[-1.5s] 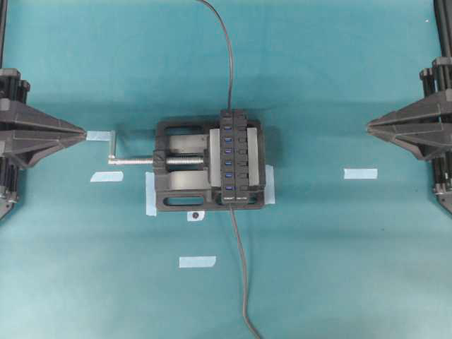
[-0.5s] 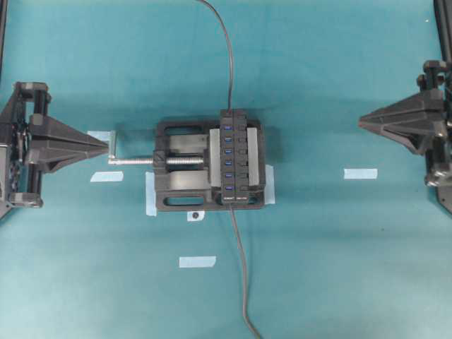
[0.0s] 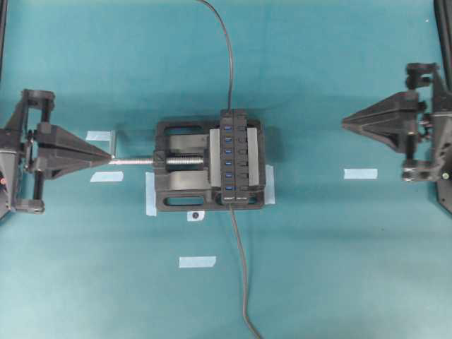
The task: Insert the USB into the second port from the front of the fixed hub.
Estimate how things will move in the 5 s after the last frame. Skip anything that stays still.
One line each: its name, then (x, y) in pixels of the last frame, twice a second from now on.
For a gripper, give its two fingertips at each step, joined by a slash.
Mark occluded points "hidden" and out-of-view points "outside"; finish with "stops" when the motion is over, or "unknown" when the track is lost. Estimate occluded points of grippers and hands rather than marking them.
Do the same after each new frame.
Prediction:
left gripper: (112, 156)/(112, 160) (116, 160)/(116, 163) (120, 163)/(120, 167) (124, 167)/(124, 170) (126, 167)/(126, 171) stops
right gripper: (342, 121)/(342, 125) (317, 119)/(317, 122) (293, 117)/(293, 120) (269, 114)/(269, 117) (257, 113)/(257, 116) (246, 112)/(246, 115) (240, 111)/(240, 113) (237, 109)/(237, 112) (235, 103)/(235, 114) (234, 93)/(231, 132) (227, 95)/(224, 130)

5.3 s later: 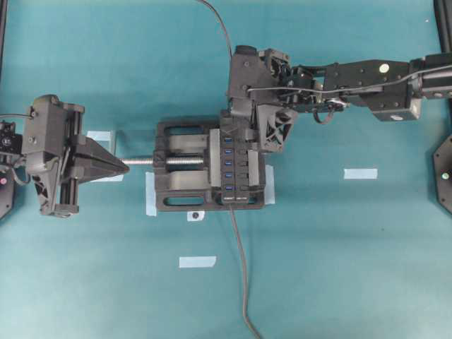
black USB plug with cable: (228, 113) (228, 113) (227, 113) (227, 112) (227, 108) (229, 107) (230, 111) (230, 120) (230, 137) (229, 146) (228, 156)
right gripper: (226, 95)/(223, 130) (225, 101)/(224, 124) (225, 106)/(225, 120) (225, 110)/(225, 117) (225, 106)/(225, 113) (227, 105)/(227, 112) (228, 109)/(228, 116) (228, 118)/(228, 124) (228, 135)/(228, 141) (227, 144)/(227, 151) (226, 154)/(226, 160)

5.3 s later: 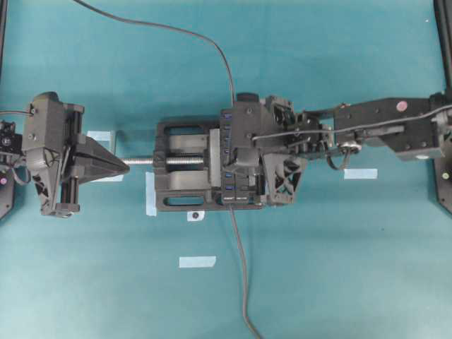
right gripper: (226, 162)/(226, 169) (228, 167)/(228, 173) (228, 167)/(228, 174) (227, 168)/(227, 174) (227, 168)/(227, 174) (227, 168)/(227, 174) (226, 168)/(226, 174) (227, 168)/(227, 175) (227, 166)/(226, 178) (227, 155)/(226, 188) (233, 154)/(232, 192)

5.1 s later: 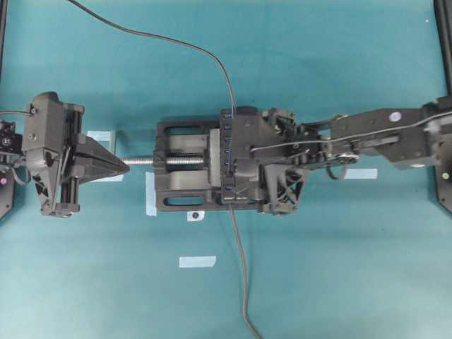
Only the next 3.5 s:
right gripper: (234, 153)/(232, 192) (244, 151)/(243, 189) (255, 149)/(253, 185) (260, 148)/(259, 182) stops

